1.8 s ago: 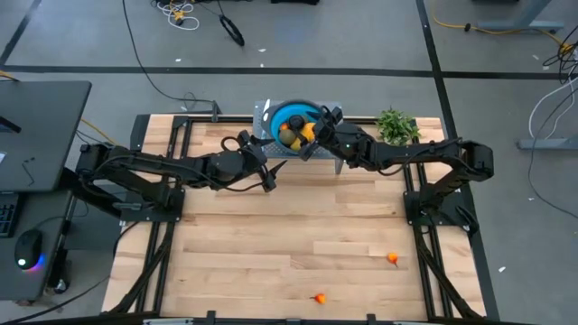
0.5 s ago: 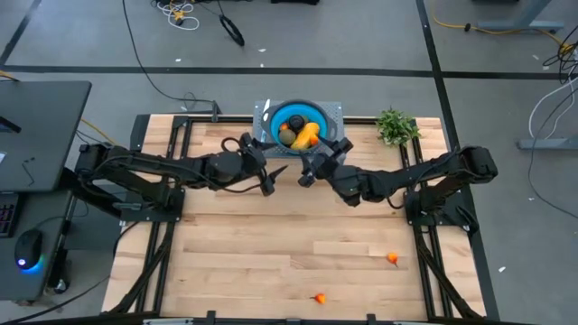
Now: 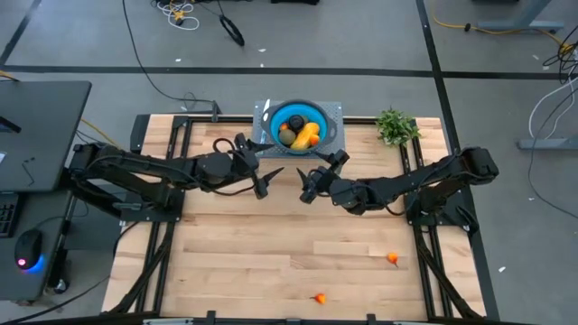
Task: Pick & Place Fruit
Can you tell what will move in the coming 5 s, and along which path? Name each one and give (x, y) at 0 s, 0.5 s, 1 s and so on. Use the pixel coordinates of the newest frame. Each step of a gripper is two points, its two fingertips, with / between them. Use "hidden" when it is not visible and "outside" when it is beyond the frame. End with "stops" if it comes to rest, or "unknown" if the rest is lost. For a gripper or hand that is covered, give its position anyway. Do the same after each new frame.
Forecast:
robot's right gripper: (298, 168)/(311, 151) (295, 185)/(305, 166) (291, 196)/(298, 176) (294, 219)/(296, 198) (325, 257)/(323, 237) (360, 267)/(361, 248) (382, 268)/(386, 248) (391, 264)/(397, 245) stops

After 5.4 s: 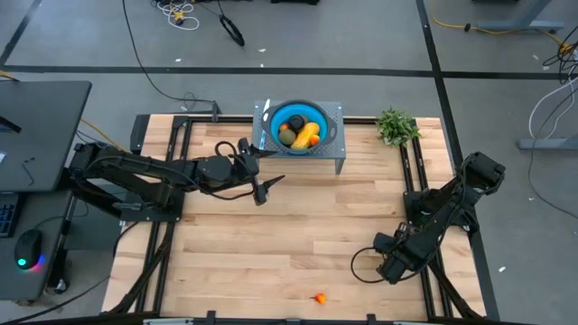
small orange-red pepper: hidden hidden hidden hidden hidden hidden hidden hidden hidden (308, 197) (298, 154)
robot's left gripper: (277, 153)/(285, 175) (277, 153)/(285, 175) (277, 153)/(285, 175) (277, 153)/(285, 175) (277, 153)/(285, 175) (277, 153)/(285, 175) (277, 153)/(285, 175) (277, 153)/(285, 175) (276, 152)/(284, 174) (270, 149)/(279, 170) (262, 149)/(271, 171)
robot's right gripper: (390, 261)/(397, 245) (391, 262)/(396, 249) (387, 269)/(391, 256) (392, 267)/(396, 254) (391, 266)/(394, 255) (391, 266)/(394, 256) (390, 266)/(393, 256) (392, 266)/(394, 259) (365, 258)/(366, 251) (311, 208)/(314, 200) (292, 155)/(297, 147)

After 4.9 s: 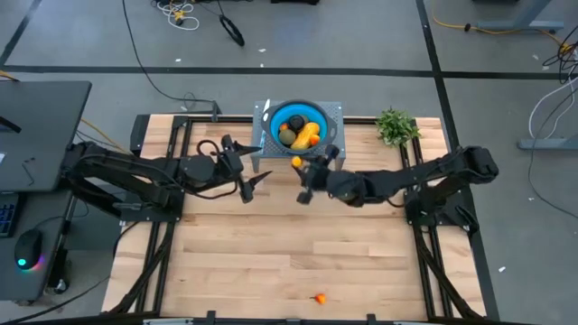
small orange-red pepper: (296, 162) (304, 124) (312, 126) (305, 134) (298, 141) stops
robot's left gripper: (263, 149)/(272, 171) (262, 149)/(271, 172) (262, 150)/(271, 172) (262, 150)/(271, 172) (262, 150)/(271, 172) (262, 150)/(271, 172) (262, 150)/(271, 172) (264, 153)/(273, 174) (268, 163)/(277, 183) (265, 169)/(275, 190) (264, 162)/(274, 183)
robot's right gripper: (293, 165)/(298, 157) (300, 126)/(307, 120) (302, 126)/(312, 117) (299, 139)/(309, 128) (300, 219)/(302, 204) (317, 275)/(315, 261) (320, 299)/(317, 284) (321, 304)/(318, 288) stops

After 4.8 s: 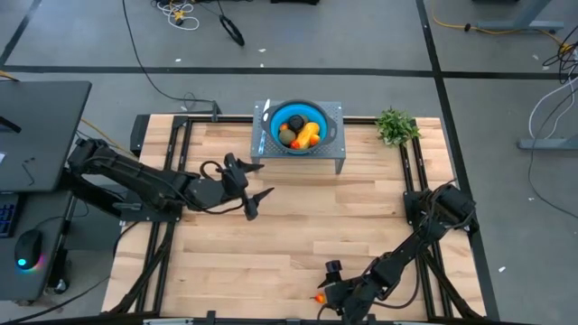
small orange-red pepper: (320, 298) (320, 298) (320, 298) (319, 298) (319, 297) (319, 296) (319, 296) (317, 285) (314, 258) (309, 225) (304, 170)
robot's right gripper: (323, 306)/(318, 288) (322, 308)/(317, 291) (321, 306)/(317, 290) (321, 305)/(317, 291) (322, 304)/(319, 291) (321, 303)/(318, 291) (321, 302)/(318, 292) (321, 302)/(318, 292) (317, 276)/(316, 265) (306, 232)/(309, 222) (301, 172)/(306, 164)

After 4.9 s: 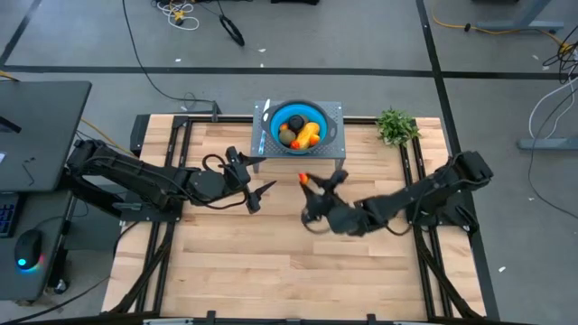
small orange-red pepper: (303, 178) (304, 138) (304, 124) (305, 120) hidden hidden (315, 138) stops
robot's right gripper: (301, 181)/(306, 173) (301, 140)/(308, 133) (302, 123)/(310, 117) (301, 125)/(309, 118) (302, 125)/(310, 117) (302, 128)/(313, 119) (300, 187)/(304, 173) (303, 206)/(304, 191) (307, 189)/(307, 186) (318, 186)/(318, 183) (338, 189)/(339, 187)

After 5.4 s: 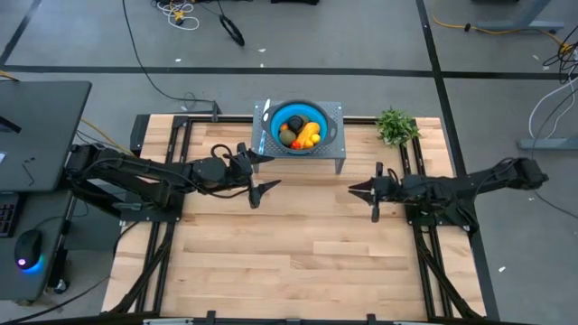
robot's left gripper: (274, 159)/(281, 180) (274, 157)/(281, 177) (272, 153)/(280, 173) (250, 159)/(254, 172) (228, 166)/(230, 175) (218, 169)/(218, 176) (220, 172)/(220, 177) stops
robot's right gripper: (348, 190)/(348, 187) (351, 192)/(351, 190) (353, 189)/(354, 187) (357, 187)/(358, 184) (358, 188)/(358, 185) (359, 185)/(359, 183) (361, 184)/(362, 181) (363, 179)/(364, 177) stops

